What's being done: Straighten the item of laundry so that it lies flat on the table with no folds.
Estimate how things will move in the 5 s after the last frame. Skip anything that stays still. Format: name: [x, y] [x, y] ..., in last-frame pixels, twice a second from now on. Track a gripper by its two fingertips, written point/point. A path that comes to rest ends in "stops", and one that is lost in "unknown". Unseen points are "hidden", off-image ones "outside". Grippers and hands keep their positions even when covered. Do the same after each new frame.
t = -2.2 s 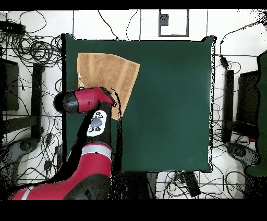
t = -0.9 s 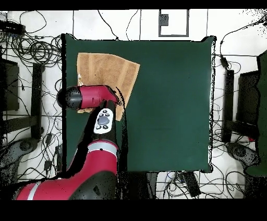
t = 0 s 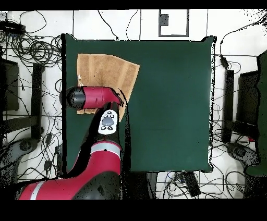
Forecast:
tan towel: [104, 85] [103, 88] [102, 91] [101, 93] stops
gripper: [91, 93]/[96, 99] [90, 98]/[95, 103] [91, 102]/[96, 107] [88, 105]/[93, 110] [89, 105]/[94, 111] [89, 106]/[94, 112] [89, 105]/[95, 109] stops

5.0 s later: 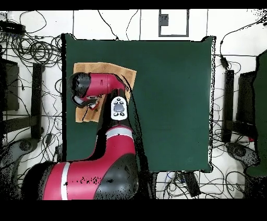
tan towel: [101, 94] [101, 94] [101, 94] [98, 98] [93, 110] [91, 120] [91, 126] [91, 126] [93, 122] stops
gripper: [89, 104]/[95, 109] [89, 105]/[94, 110] [88, 106]/[92, 113] [83, 108]/[84, 116] [74, 123]/[75, 131] [75, 136]/[76, 144] [79, 142]/[84, 148] [80, 140]/[86, 143] [83, 136]/[89, 139] stops

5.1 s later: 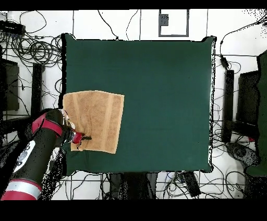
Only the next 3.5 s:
tan towel: [93, 121] [94, 120] [94, 119] [95, 117] [102, 102] [111, 77] [113, 73] [144, 53]
gripper: [85, 134]/[89, 137] [85, 133]/[90, 137] [85, 133]/[89, 136] [86, 131]/[89, 134] [89, 119]/[93, 122] [101, 83]/[107, 83] [106, 80]/[113, 80] [140, 55]/[147, 58]

